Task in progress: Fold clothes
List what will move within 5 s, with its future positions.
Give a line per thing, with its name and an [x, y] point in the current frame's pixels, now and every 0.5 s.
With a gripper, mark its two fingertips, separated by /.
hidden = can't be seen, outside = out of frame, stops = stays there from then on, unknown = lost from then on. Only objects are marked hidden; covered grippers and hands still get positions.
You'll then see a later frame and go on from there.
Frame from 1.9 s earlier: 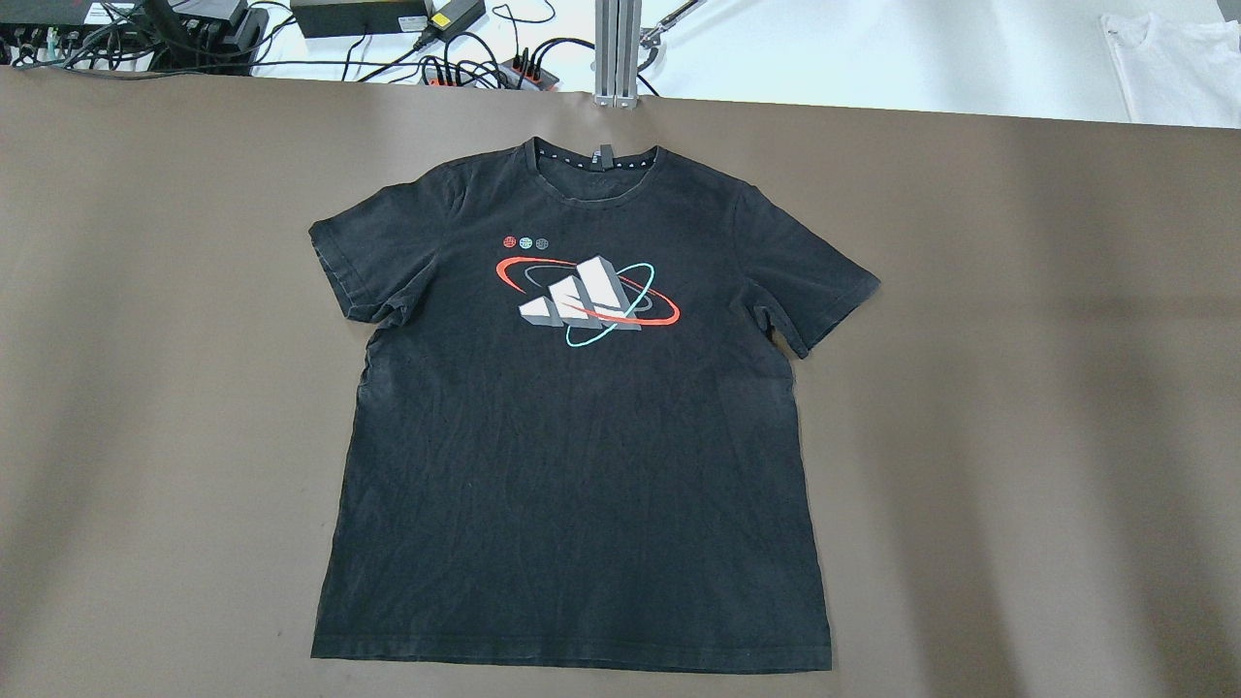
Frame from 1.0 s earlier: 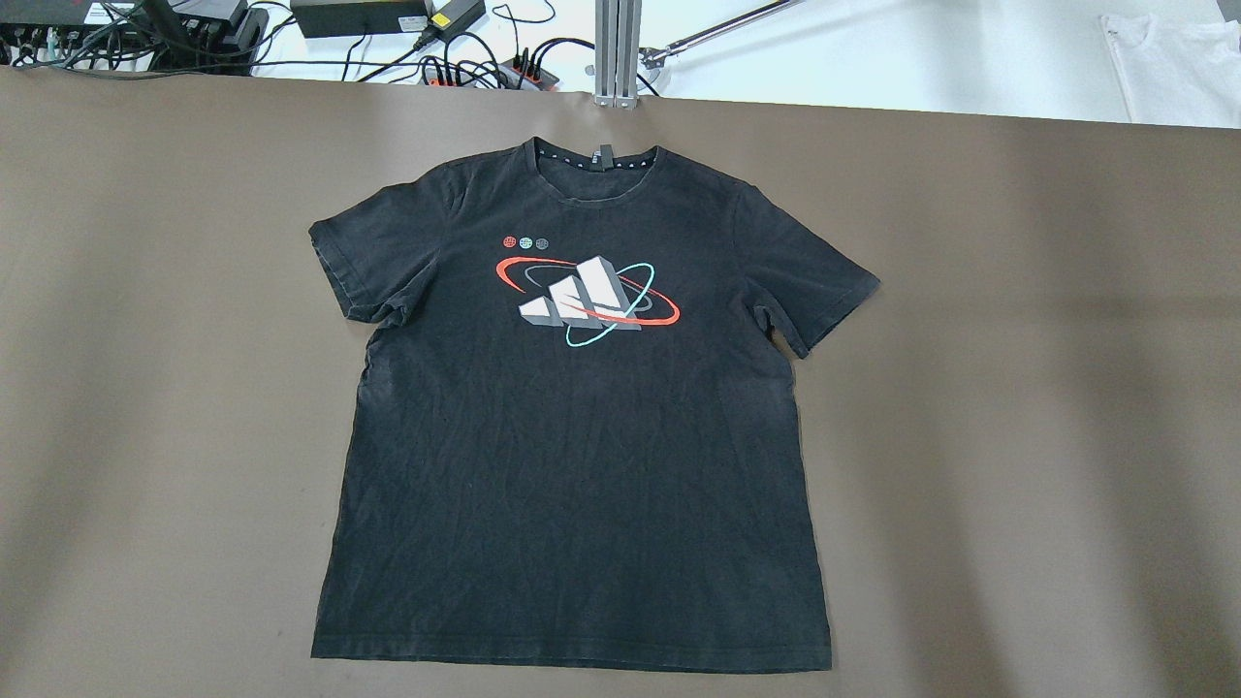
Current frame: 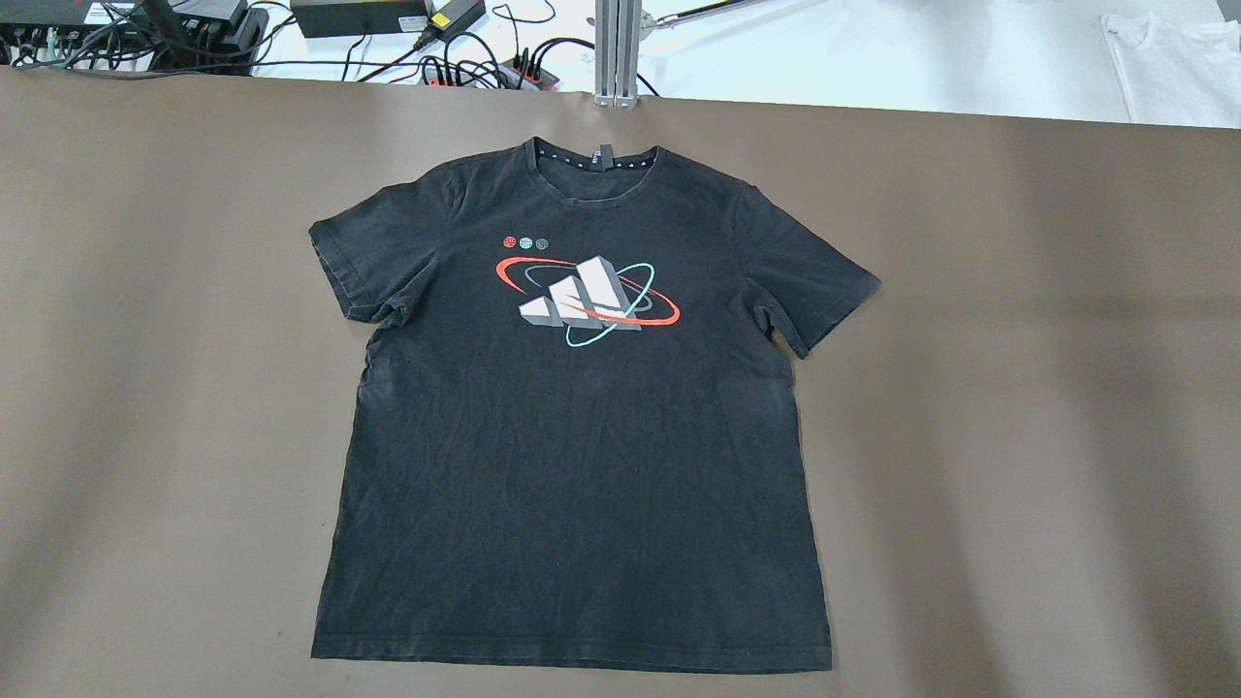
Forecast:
left gripper: outside [41, 205]/[29, 225] [162, 207]/[151, 225] [312, 209]/[302, 225] [346, 231]/[338, 245] [349, 233]/[341, 246] [336, 220]/[328, 235] [329, 219]/[323, 231] [324, 221]/[320, 229] [353, 201]/[349, 208] [408, 184]/[404, 192]
right gripper: outside [1152, 287]/[1161, 308] [1063, 289]/[1071, 309] [954, 291]/[960, 310] [935, 294]/[941, 316] [935, 295]/[940, 316] [933, 298]/[939, 319] [928, 303]/[934, 323] stops

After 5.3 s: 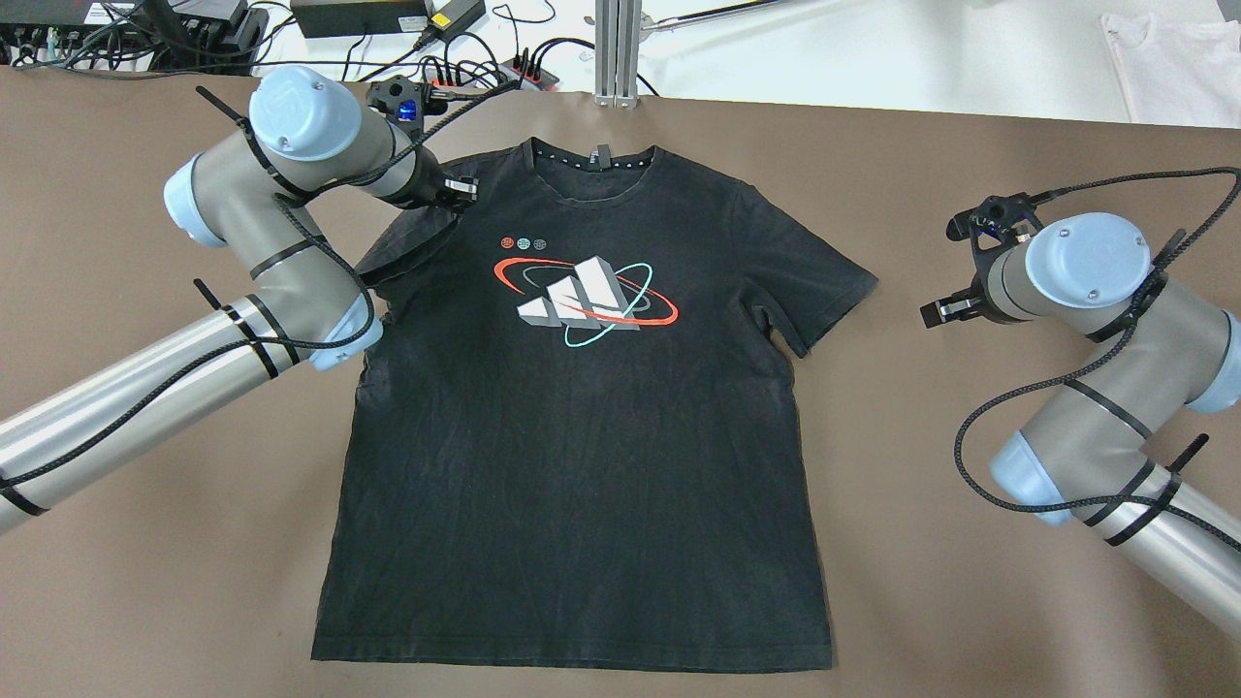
left gripper: [477, 188]/[475, 196] [502, 195]/[500, 203] [567, 213]/[565, 221] [558, 196]/[556, 203] [559, 207]/[557, 217] [569, 205]/[566, 219] [589, 199]/[585, 220] stops
right gripper: [921, 306]/[927, 328] [919, 307]/[925, 328] [915, 314]/[921, 334] [911, 316]/[917, 337] [907, 320]/[913, 339] [889, 306]/[893, 325] [833, 257]/[835, 276] [834, 249]/[834, 268] [841, 253]/[841, 271] [846, 255]/[846, 268] [849, 256]/[849, 264]

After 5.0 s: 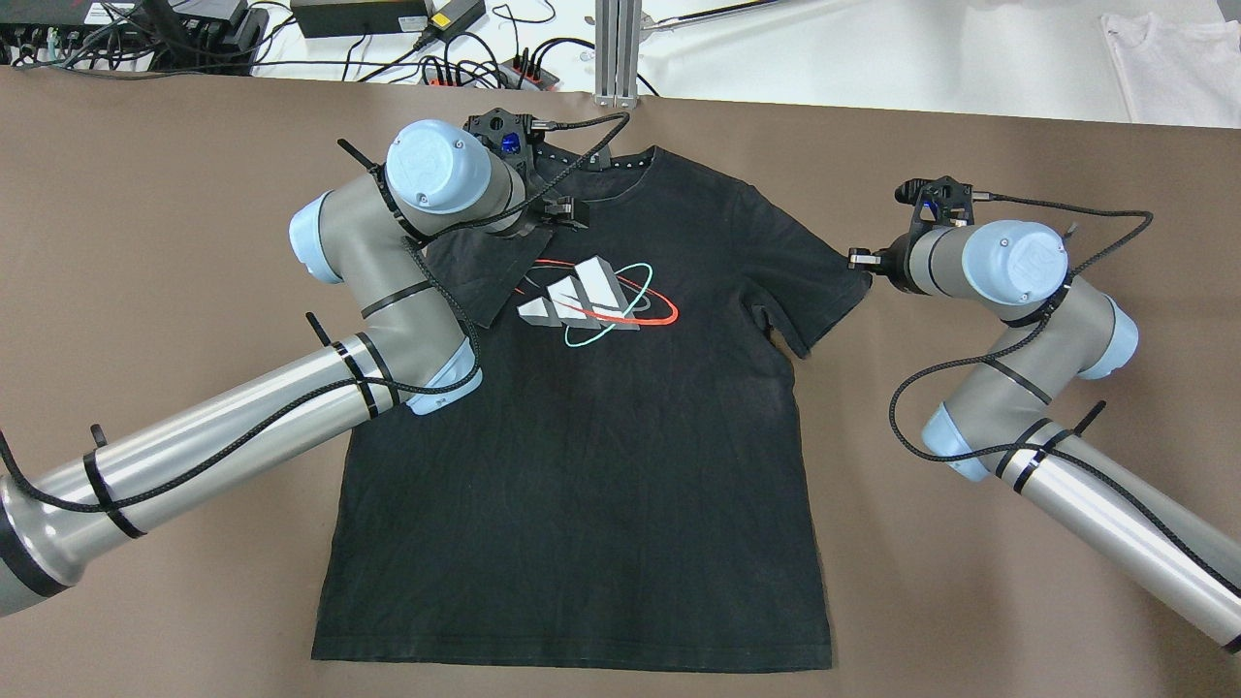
left gripper: [589, 204]/[586, 225] [586, 198]/[582, 219] [566, 193]/[562, 215] [536, 190]/[531, 211] [524, 185]/[518, 206] [513, 193]/[508, 216] [494, 221]/[492, 247] [465, 283]/[465, 310] [415, 419]/[416, 445] [365, 556]/[366, 580] [336, 636]/[337, 658]
right gripper: [849, 256]/[849, 264] [795, 209]/[793, 217] [739, 176]/[737, 184] [647, 182]/[645, 190] [608, 203]/[606, 212] [621, 232]/[619, 245] [661, 281]/[657, 300] [700, 344]/[693, 367] [736, 437]/[727, 461] [771, 530]/[761, 555] [791, 582]/[779, 607]

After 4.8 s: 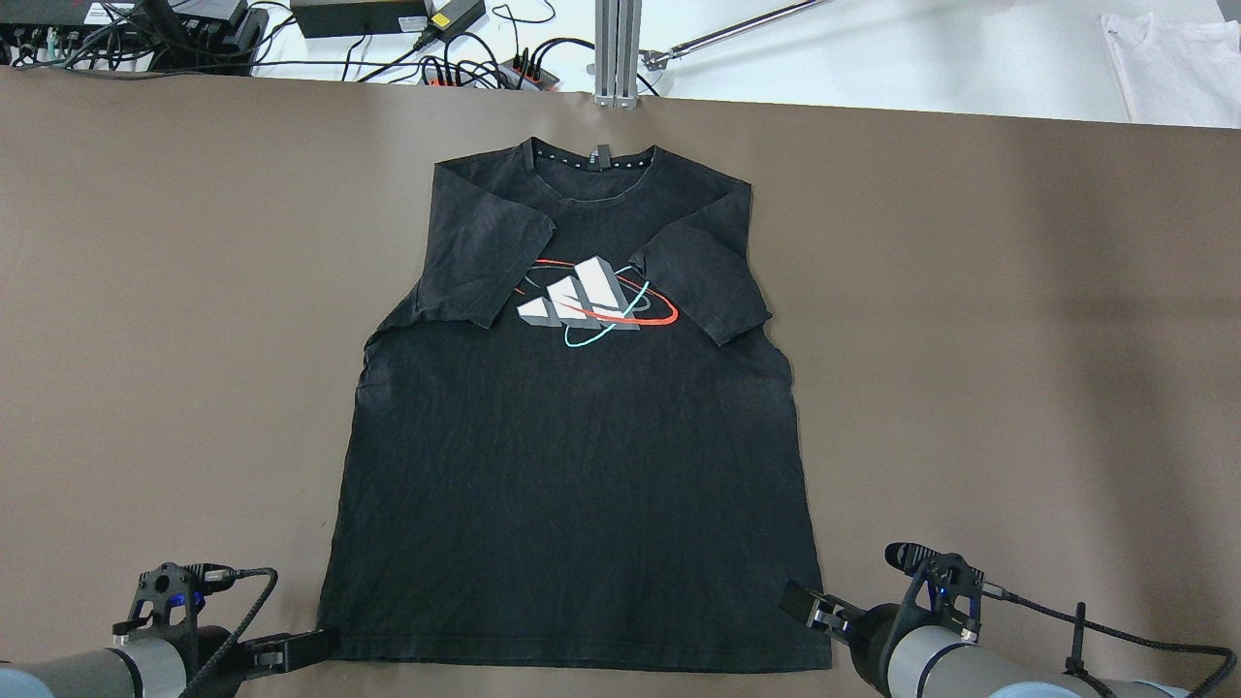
left gripper: [337, 630]/[339, 653] [333, 643]/[335, 665] [329, 655]/[331, 674] [328, 655]/[330, 671] [326, 654]/[328, 667] [324, 653]/[326, 663] [326, 646]/[328, 655] [330, 645]/[332, 655] [333, 644]/[335, 653] [333, 644]/[335, 653] [345, 608]/[347, 618]
right gripper: [791, 582]/[779, 607] [790, 583]/[779, 608] [789, 584]/[780, 609] [790, 584]/[780, 609] [790, 585]/[781, 610] [791, 586]/[781, 611] [791, 612]/[782, 638] [800, 620]/[791, 645] [805, 631]/[798, 654] [808, 646]/[802, 660] [807, 625]/[803, 634]

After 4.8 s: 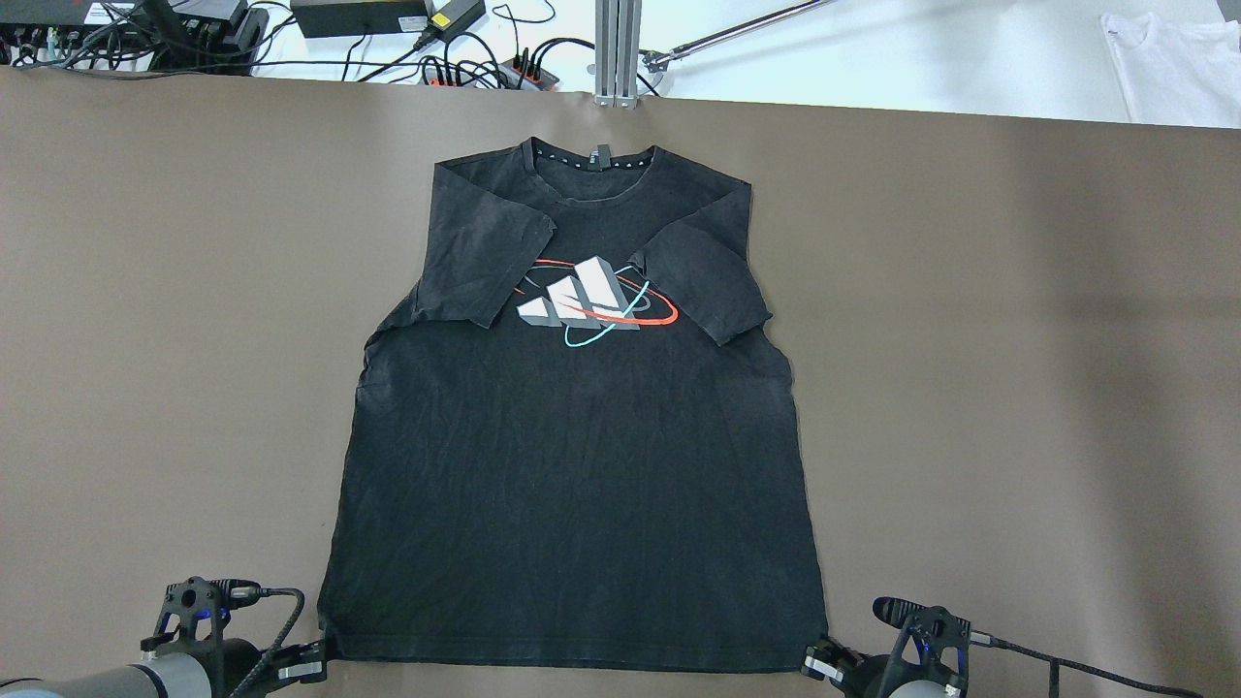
black printed T-shirt: [582, 427] [584, 409] [585, 390] [585, 358] [581, 363] [570, 518] [563, 550] [567, 505] [570, 461] [573, 423] [574, 407]
left gripper: [333, 644]/[335, 653] [359, 566]/[360, 576] [384, 488]/[384, 498] [365, 395]/[363, 406] [324, 383]/[320, 395] [234, 674]/[228, 685] [213, 661]/[208, 662] [257, 525]/[252, 530] [300, 389]/[296, 398] [353, 267]/[348, 277] [392, 210]/[384, 218]
right gripper: [809, 653]/[805, 663] [805, 590]/[801, 600] [801, 527]/[798, 537] [812, 476]/[810, 486] [831, 486]/[831, 494] [870, 696]/[868, 696] [868, 673]/[867, 674] [854, 583]/[853, 587] [839, 492]/[838, 500] [826, 404]/[826, 414] [819, 357]/[819, 367]

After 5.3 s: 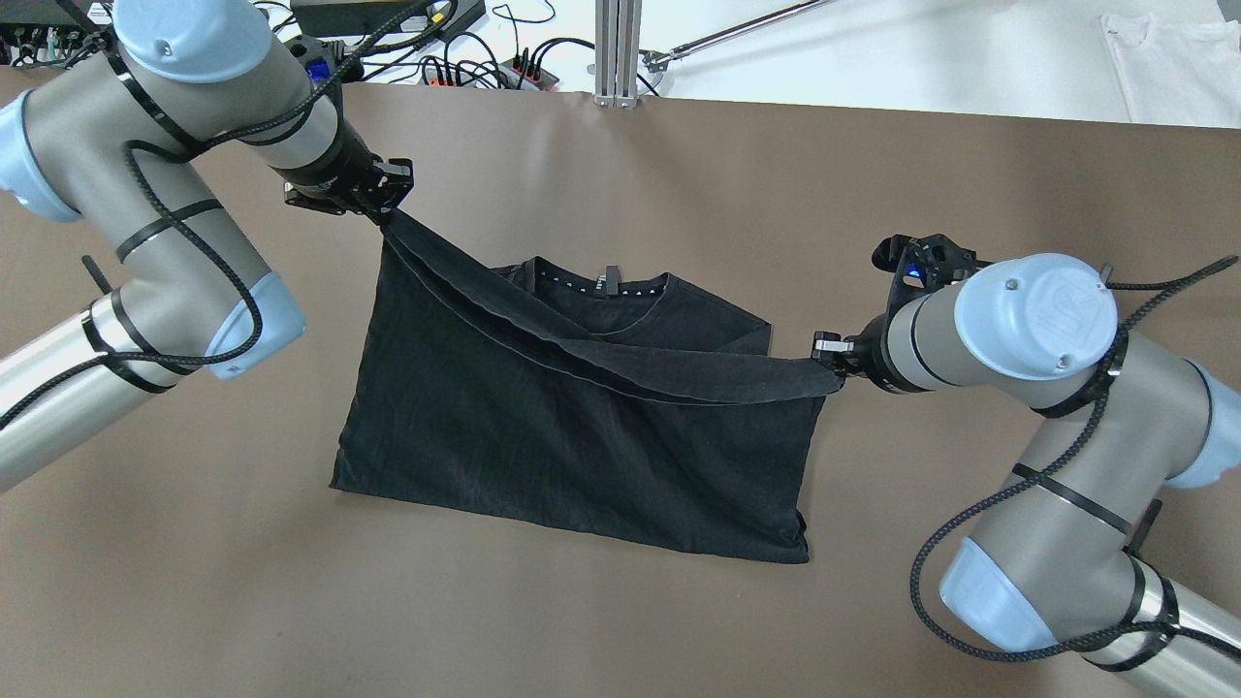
black printed T-shirt: [574, 407] [579, 409] [584, 411] [584, 413] [584, 413] [584, 413] [584, 413] [583, 412] [569, 398] [553, 371] [554, 345]
left gripper: [394, 209]/[386, 217] [413, 236]/[403, 245] [428, 260]/[417, 271] [406, 262]/[394, 284] [352, 388]/[344, 407] [362, 443]/[355, 461] [364, 473]/[357, 488] [359, 470]/[355, 480] [334, 408]/[331, 418] [361, 284]/[354, 297] [432, 183]/[419, 201]
right gripper: [818, 355]/[818, 364] [795, 339]/[795, 350] [775, 323]/[775, 338] [786, 319]/[788, 343] [780, 331]/[782, 356] [776, 337]/[778, 361] stops

